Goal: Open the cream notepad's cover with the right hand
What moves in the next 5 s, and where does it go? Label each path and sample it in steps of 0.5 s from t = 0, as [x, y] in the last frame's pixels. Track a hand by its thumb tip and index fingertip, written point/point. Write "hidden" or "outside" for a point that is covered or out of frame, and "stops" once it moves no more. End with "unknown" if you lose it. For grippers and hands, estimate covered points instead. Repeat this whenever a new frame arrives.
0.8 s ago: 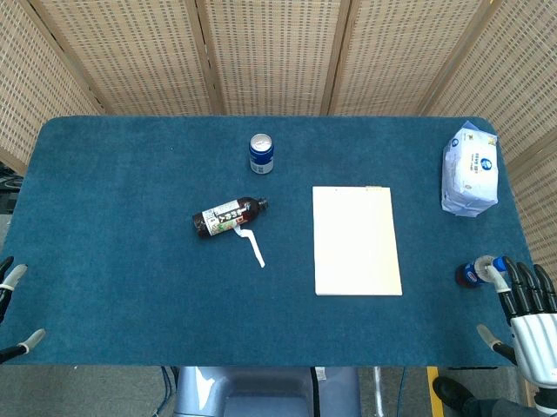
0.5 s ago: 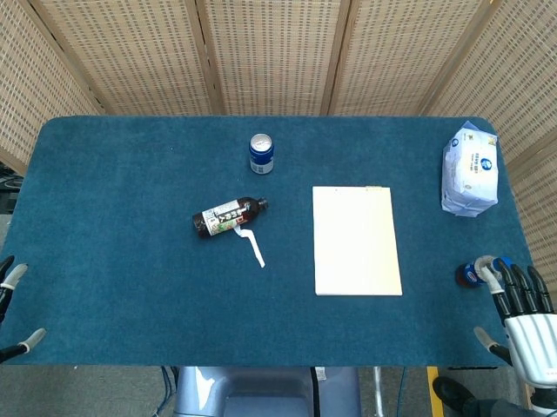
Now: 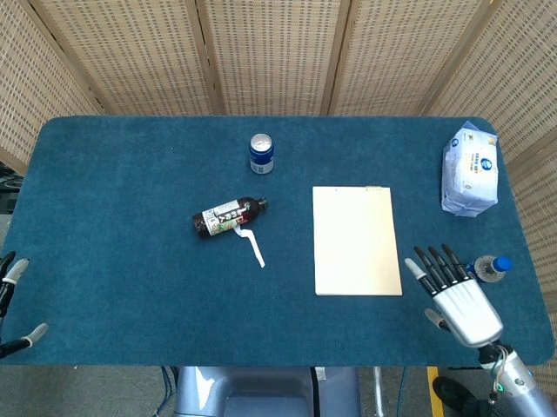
cream notepad: [356, 241] [356, 241] [356, 241] [356, 241] [355, 239] [352, 235] [350, 232] [348, 231] [346, 258] [344, 276] [350, 267]
right robot hand: [426, 311]/[406, 260] [397, 301]/[372, 262] [387, 301]/[364, 265] [384, 299]/[362, 264] [381, 295]/[361, 262] [378, 287]/[365, 263] [374, 279]/[365, 261] [370, 275]/[363, 260] [376, 307]/[369, 292] [385, 304]/[379, 283] [403, 236]/[399, 210]

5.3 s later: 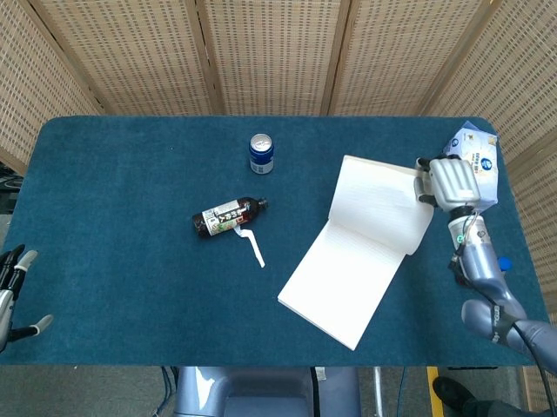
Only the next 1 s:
cream notepad: [359, 251] [370, 233] [368, 238]
left robot hand: [51, 317]/[36, 252] [59, 309]/[48, 246] [58, 308]/[45, 244]
right robot hand: [417, 185]/[419, 164] [447, 168]/[451, 142] [444, 166]/[460, 113]

